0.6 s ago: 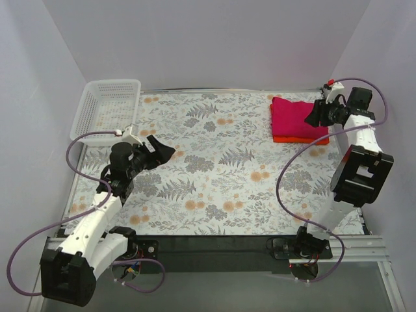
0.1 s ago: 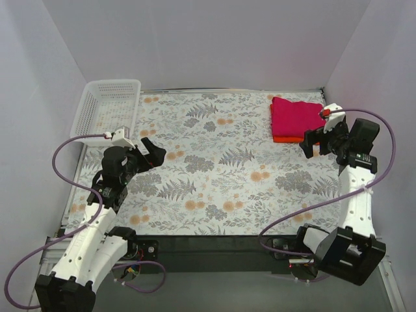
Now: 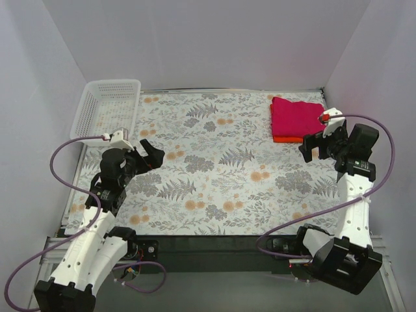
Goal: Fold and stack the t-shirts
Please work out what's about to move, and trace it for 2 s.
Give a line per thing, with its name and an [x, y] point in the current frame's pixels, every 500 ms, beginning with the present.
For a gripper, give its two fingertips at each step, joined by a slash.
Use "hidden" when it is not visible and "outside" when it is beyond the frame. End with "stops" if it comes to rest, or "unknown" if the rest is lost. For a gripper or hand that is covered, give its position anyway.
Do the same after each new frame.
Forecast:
robot's right gripper: [300, 146]/[324, 136] [303, 155]/[329, 154] [309, 154]/[335, 157] [311, 153]/[338, 157] [312, 154]/[339, 158]

